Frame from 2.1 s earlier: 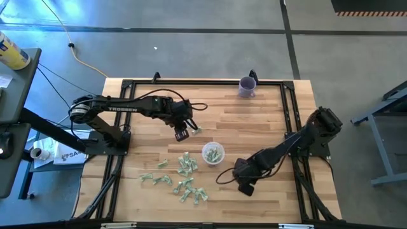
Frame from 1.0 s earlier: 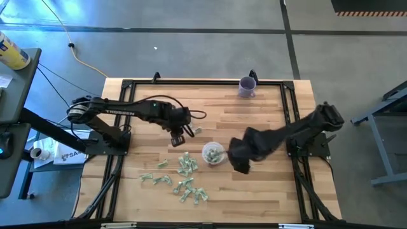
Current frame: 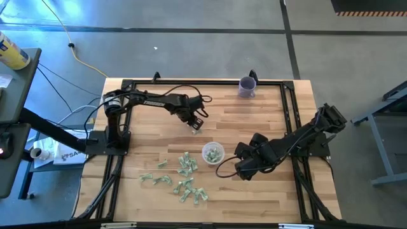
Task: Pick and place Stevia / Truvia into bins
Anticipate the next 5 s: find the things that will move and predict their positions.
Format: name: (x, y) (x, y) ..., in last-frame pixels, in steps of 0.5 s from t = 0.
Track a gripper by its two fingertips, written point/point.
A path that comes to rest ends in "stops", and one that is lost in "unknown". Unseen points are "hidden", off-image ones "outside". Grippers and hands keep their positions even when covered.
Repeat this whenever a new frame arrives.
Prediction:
robot's left gripper: (188, 120)/(192, 122) (189, 118)/(189, 119) (210, 149)/(210, 149) (205, 145)/(206, 155) (178, 137)/(181, 146) (163, 138)/(165, 143) (163, 135)/(165, 138) (182, 123)/(188, 130) (195, 125)/(198, 130) (193, 135)/(193, 136) (209, 144)/(209, 147)
robot's right gripper: (242, 161)/(248, 149) (243, 159)/(249, 147) (249, 158)/(255, 145) (248, 167)/(253, 154) (244, 172)/(248, 160) (247, 165)/(247, 164) (218, 151)/(219, 148) (234, 145)/(240, 131) (242, 147)/(246, 133) (243, 143)/(250, 131) (242, 146)/(251, 135)

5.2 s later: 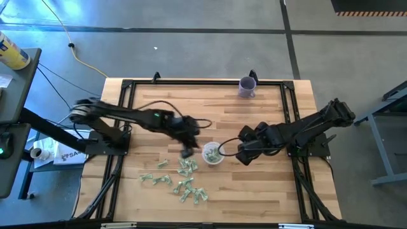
green sweetener packet: (203, 194) (203, 194) (203, 194) (203, 194) hidden hidden hidden hidden (211, 154) stops
robot's left gripper: (196, 140)/(197, 146) (159, 153)/(161, 162) (158, 157)/(160, 166) (158, 157)/(160, 166) (158, 157)/(160, 166) (158, 157)/(160, 166) (158, 156)/(160, 165) (154, 151)/(156, 160) (162, 156)/(165, 164) (159, 157)/(162, 164) (173, 153)/(173, 154)
robot's right gripper: (242, 148)/(250, 137) (239, 151)/(246, 139) (230, 168)/(236, 155) (214, 200)/(216, 186) (202, 204)/(204, 189) (204, 194)/(205, 188) (215, 166)/(216, 166) (217, 151)/(218, 146) (228, 153)/(232, 139) (229, 157)/(234, 143) (232, 145)/(238, 132)

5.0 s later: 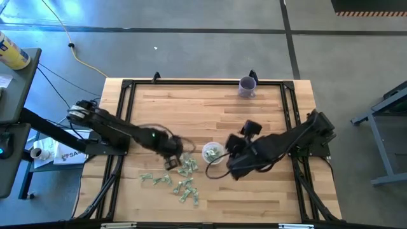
green sweetener packet: (146, 177) (146, 177) (146, 177) (146, 177) hidden hidden hidden (208, 149) (212, 151) stops
robot's left gripper: (173, 153)/(173, 154) (213, 147)/(213, 148) (191, 140)/(192, 153) (151, 165)/(151, 175) (145, 171)/(145, 182) (148, 168)/(148, 173) (177, 148)/(177, 148) (209, 145)/(209, 145) (204, 139)/(204, 148) (218, 153)/(218, 157) (216, 148)/(216, 149)
robot's right gripper: (232, 145)/(238, 132) (259, 138)/(267, 128) (251, 147)/(257, 136) (245, 156)/(250, 146) (242, 158)/(248, 148) (244, 156)/(250, 145) (247, 154)/(253, 143) (247, 152)/(253, 141) (250, 151)/(256, 140) stops

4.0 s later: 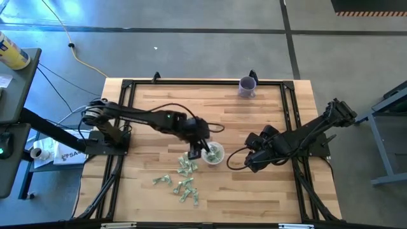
green sweetener packet: (158, 180) (158, 180) (158, 180) (158, 180) (158, 180) (158, 180) hidden hidden hidden hidden (213, 151)
robot's left gripper: (204, 139)/(204, 148) (218, 153)/(218, 157) (216, 148)/(216, 149) (164, 150)/(163, 152) (153, 174)/(153, 178) (158, 171)/(158, 183) (163, 171)/(163, 171) (195, 143)/(195, 143) (216, 148)/(216, 149) (214, 147)/(214, 151) (188, 144)/(186, 153)

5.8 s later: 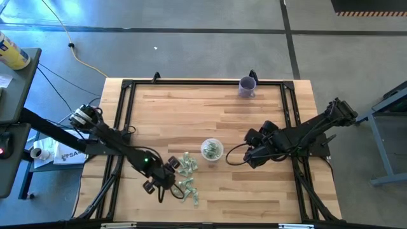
green sweetener packet: (187, 158) (187, 158) (187, 158) (187, 158) (187, 158) (187, 158) hidden hidden hidden hidden (216, 149)
green sweetener packet: (182, 163) (182, 163) (182, 163) (182, 163) (182, 163) (182, 163) (181, 163) (178, 163) (175, 163) stops
robot's left gripper: (173, 177)/(167, 182) (171, 175)/(170, 177) (181, 144)/(181, 144) (209, 145)/(209, 146) (211, 145)/(210, 151) (180, 145)/(182, 151) (183, 151)/(187, 155) (184, 153)/(191, 158) (184, 156)/(186, 158) (197, 146)/(197, 146) (215, 145)/(216, 146)
robot's right gripper: (249, 146)/(255, 136) (250, 146)/(256, 136) (252, 142)/(258, 132) (252, 140)/(259, 130) (252, 141)/(259, 130) (253, 141)/(259, 131) (252, 142)/(259, 132) (251, 138)/(258, 128) stops

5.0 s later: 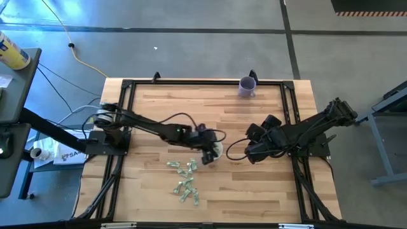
green sweetener packet: (173, 164) (173, 164) (173, 164) (173, 164) hidden hidden (214, 148) (211, 147) stops
robot's left gripper: (215, 145)/(216, 146) (213, 143)/(214, 150) (178, 147)/(178, 154) (171, 159)/(171, 169) (178, 161)/(177, 166) (204, 136)/(204, 136) (211, 149)/(211, 151) (190, 141)/(190, 152) (185, 170)/(182, 179) (183, 166)/(183, 166) (206, 139)/(206, 139)
robot's right gripper: (252, 138)/(258, 128) (252, 139)/(259, 129) (250, 141)/(257, 131) stops

